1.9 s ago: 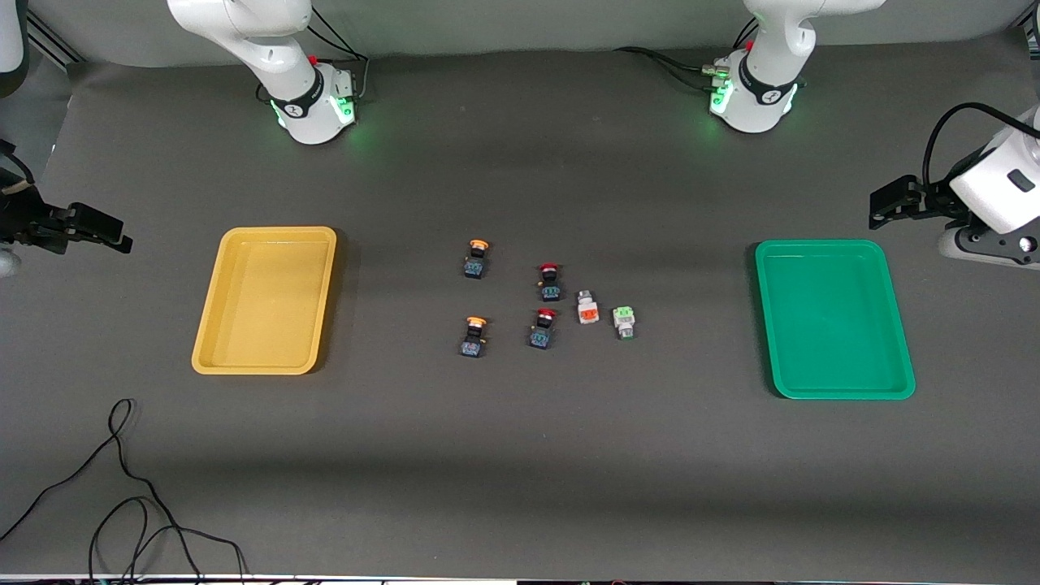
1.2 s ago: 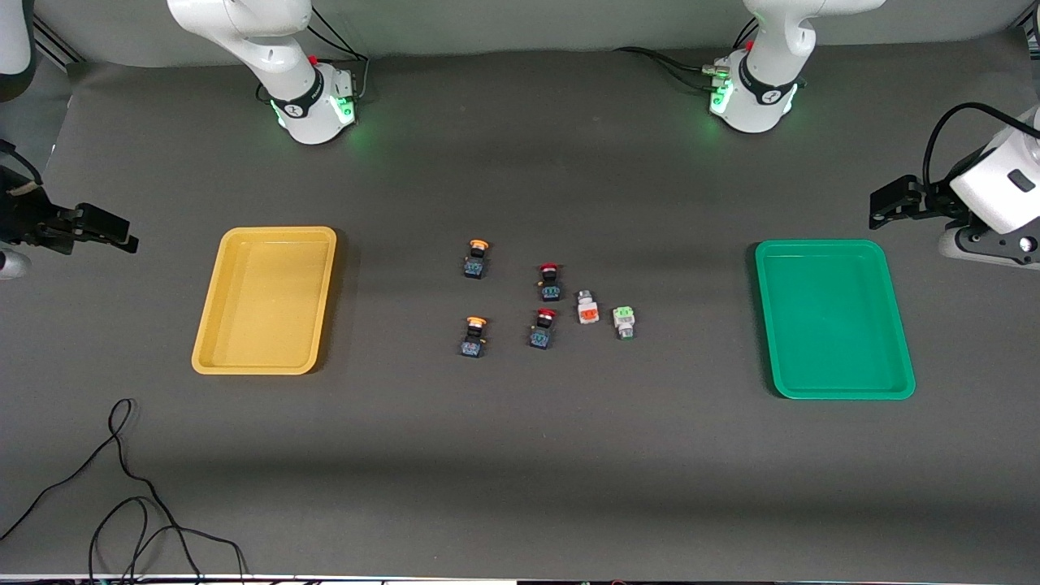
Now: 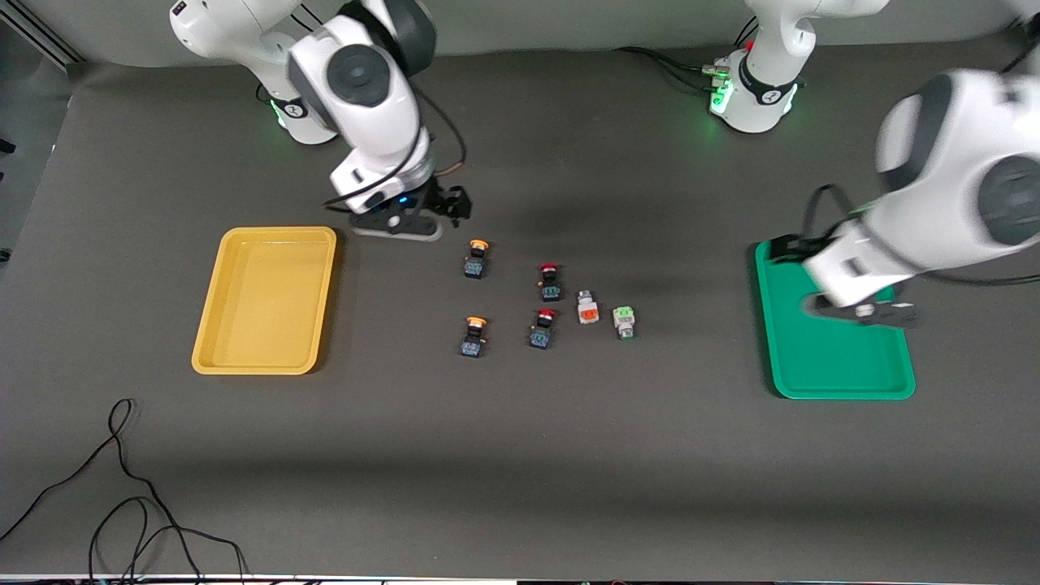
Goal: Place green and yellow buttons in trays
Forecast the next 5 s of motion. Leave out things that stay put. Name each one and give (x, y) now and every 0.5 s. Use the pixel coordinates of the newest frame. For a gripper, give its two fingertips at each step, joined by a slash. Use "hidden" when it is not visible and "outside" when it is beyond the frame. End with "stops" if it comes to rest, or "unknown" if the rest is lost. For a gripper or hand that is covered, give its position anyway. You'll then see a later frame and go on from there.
yellow-capped black button: (476, 258) (476, 258) (476, 258) (453, 263) (397, 273) (341, 284) (286, 294) (233, 304) (220, 309) (228, 312) (236, 315)
white and green button: (624, 322) (624, 322) (624, 322) hidden hidden hidden hidden (925, 317) (911, 317) (889, 318) (868, 318)
robot's left gripper: (781, 258)/(841, 266) (676, 300)/(727, 303) (633, 316)/(678, 320) (611, 321)/(652, 320) (613, 319)/(635, 315) (621, 319)/(639, 315) (735, 294)/(759, 290) (896, 296)/(922, 297) (889, 311)/(911, 312) (854, 312)/(873, 312) (850, 312)/(881, 312)
robot's right gripper: (402, 219)/(453, 224) (433, 218)/(479, 224) (443, 255)/(483, 261) (448, 266)/(484, 271) (463, 272)/(480, 274) (409, 275)/(430, 277) (226, 318)/(249, 315) (199, 327)/(220, 322) (222, 323)/(240, 319) (206, 336)/(244, 325) (180, 347)/(231, 335)

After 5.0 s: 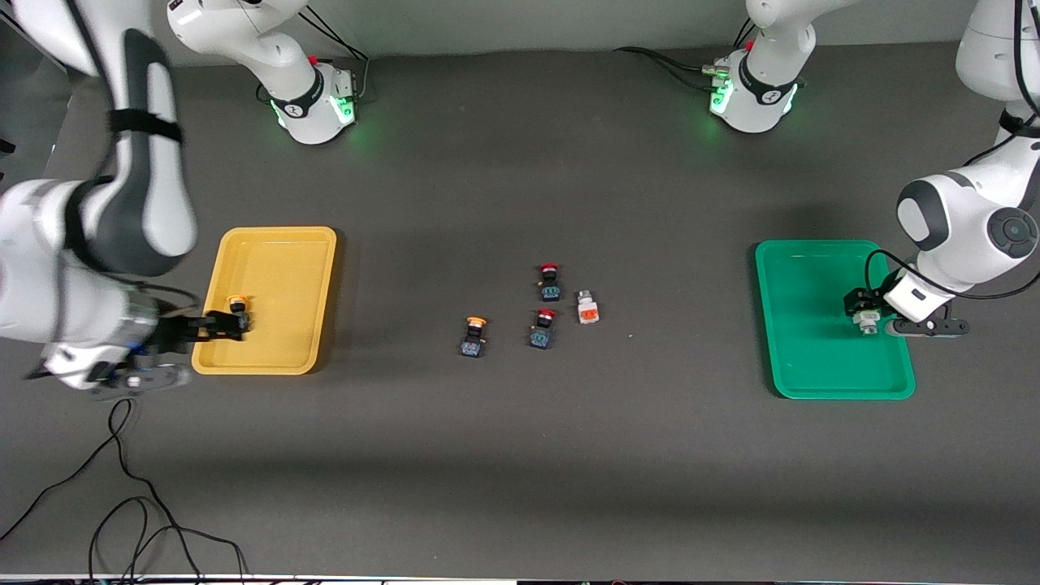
yellow-capped black button: (473, 336) (473, 336) (473, 336) (478, 338) (478, 336) (465, 321) (371, 303) (241, 296) (248, 293) (277, 296) (288, 301)
white and orange button: (587, 307) (587, 307) (587, 307) (587, 307) hidden hidden hidden hidden hidden (777, 244) (834, 271)
robot's left gripper: (850, 312)/(883, 312) (875, 282)/(926, 286) (799, 266)/(856, 263) (649, 296)/(700, 290) (577, 307)/(621, 300) (576, 315)/(617, 308) (572, 317)/(610, 310) (581, 317)/(599, 314) (605, 307)/(625, 302) (732, 265)/(758, 261) (840, 283)/(865, 283)
robot's right gripper: (189, 347)/(240, 336) (364, 334)/(414, 333) (435, 326)/(481, 336) (443, 347)/(484, 357) (457, 348)/(478, 353) (450, 335)/(469, 339) (354, 322)/(377, 321) (230, 314)/(252, 309) (235, 312)/(254, 308) (272, 308)/(289, 304) (271, 314)/(303, 305)

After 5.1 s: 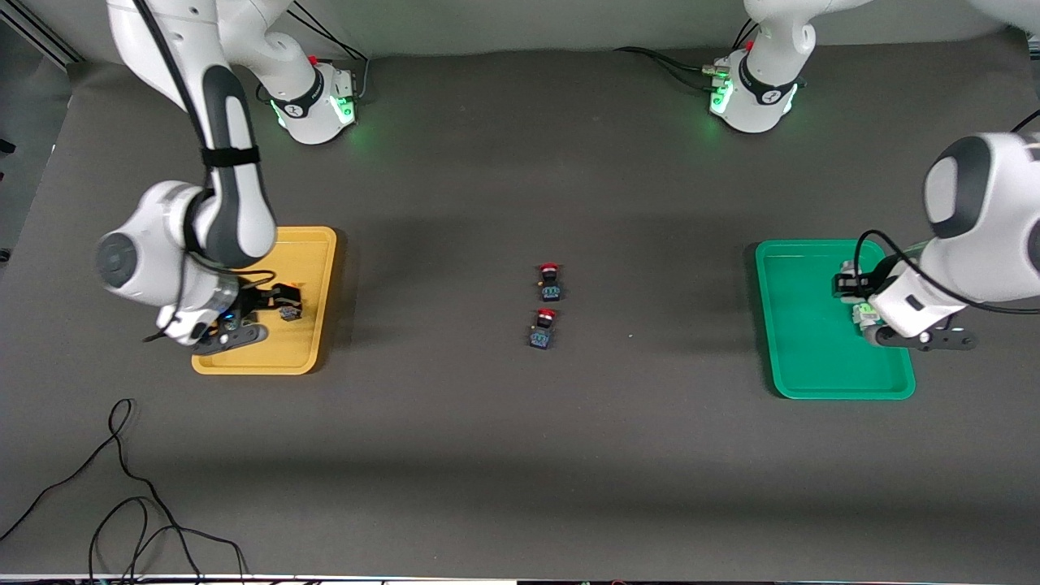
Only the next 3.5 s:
white and orange button: (851, 280) (808, 300) (795, 304) stops
robot's left gripper: (837, 292)/(861, 293) (800, 307)/(820, 308) (784, 310)/(802, 311) (778, 308)/(813, 310) (830, 278)/(884, 281) (877, 227)/(948, 232) (865, 228)/(936, 236) (856, 226)/(928, 234)
robot's right gripper: (257, 317)/(297, 306) (204, 312)/(253, 298) (150, 305)/(208, 290) (125, 284)/(185, 275) (90, 259)/(150, 252) (74, 250)/(133, 246) stops

